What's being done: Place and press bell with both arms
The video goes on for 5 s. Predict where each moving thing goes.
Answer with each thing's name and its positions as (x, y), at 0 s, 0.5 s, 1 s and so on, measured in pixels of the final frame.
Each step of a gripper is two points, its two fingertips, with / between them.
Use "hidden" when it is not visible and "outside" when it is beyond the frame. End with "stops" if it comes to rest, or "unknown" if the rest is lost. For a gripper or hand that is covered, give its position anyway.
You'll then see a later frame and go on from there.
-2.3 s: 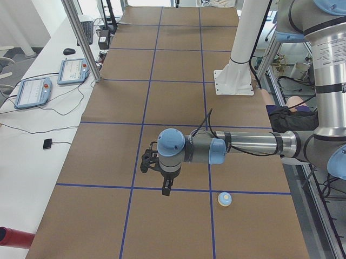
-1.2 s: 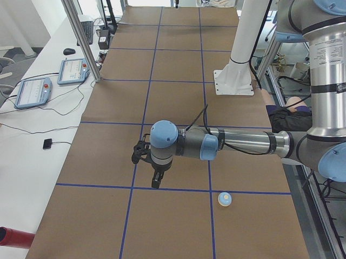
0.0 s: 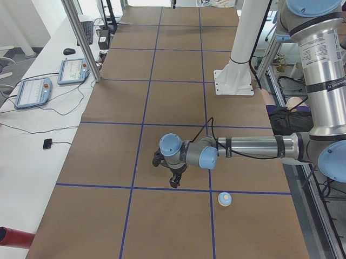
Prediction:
small blue bell: (225, 199) (225, 199) (225, 199) (225, 199) (225, 199) (225, 199) (225, 199) (214, 177) (201, 152) (189, 128) (179, 109)
robot's left gripper: (186, 188)/(192, 171) (210, 200)/(216, 183) (221, 207)/(224, 190) (222, 205)/(225, 188) (222, 208)/(226, 191) (224, 208)/(227, 192) (225, 206)/(227, 193) (227, 194)/(230, 182) (211, 166)/(214, 155) (186, 131)/(189, 122) (171, 100)/(172, 93)

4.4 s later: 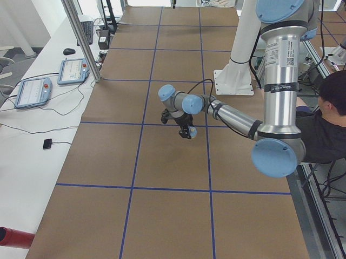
small blue bell: (191, 132) (181, 113) (170, 93) (161, 76) (161, 77) (161, 79) (161, 80) hidden hidden hidden hidden
robot's left gripper: (190, 138)/(193, 129) (172, 106)/(174, 98) (166, 84)/(166, 78) (161, 81)/(161, 75) (163, 82)/(163, 76) (163, 82)/(164, 74) (156, 79)/(156, 71) (145, 85)/(147, 76) (141, 108)/(146, 98) (143, 138)/(152, 125) (159, 178)/(166, 161)
robot's right gripper: (176, 13)/(174, 8) (176, 13)/(175, 9) (176, 13)/(174, 9) (176, 13)/(174, 9) (176, 13)/(174, 9) (175, 12)/(174, 8) (172, 11)/(171, 7) (165, 14)/(162, 10) (161, 22)/(159, 18) (161, 38)/(159, 34) (162, 53)/(162, 48)

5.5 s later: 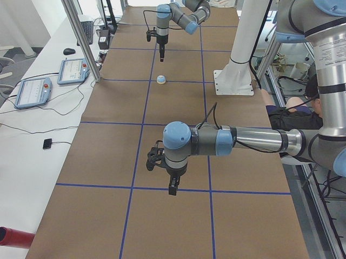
robot's left gripper: (175, 191)/(180, 172) (176, 188)/(180, 169) (176, 187)/(180, 168) (176, 187)/(180, 168) (176, 187)/(180, 168) (176, 187)/(180, 168) (176, 187)/(180, 168) (175, 185)/(179, 165) (173, 183)/(177, 164) stops
robot's right gripper: (163, 67)/(162, 60) (162, 76)/(162, 72) (160, 77)/(160, 77) (161, 78)/(161, 78) (162, 79)/(162, 79) (161, 79)/(161, 79) (155, 73)/(155, 73) (148, 60)/(148, 56) (148, 38)/(146, 32) (157, 21)/(154, 16) (168, 7)/(165, 3)

